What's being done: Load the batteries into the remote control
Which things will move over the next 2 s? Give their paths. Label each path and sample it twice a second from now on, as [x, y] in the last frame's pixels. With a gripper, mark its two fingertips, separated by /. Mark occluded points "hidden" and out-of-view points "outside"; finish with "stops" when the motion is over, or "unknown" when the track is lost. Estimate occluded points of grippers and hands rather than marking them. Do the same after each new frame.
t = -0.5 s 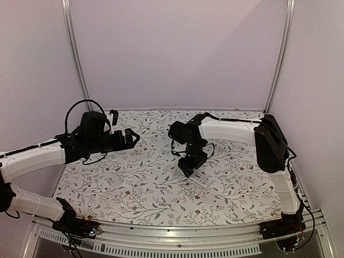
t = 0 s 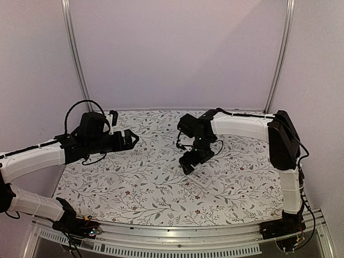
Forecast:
robot's left gripper: [120, 142]/[138, 138] [120, 143]/[138, 141] [121, 144]/[139, 142] [124, 144]/[142, 142] [131, 134]/[150, 133]
robot's right gripper: [187, 173]/[202, 162] [214, 168]/[231, 156] [211, 176]/[227, 163] [199, 186]/[215, 174] [206, 171]/[224, 161]

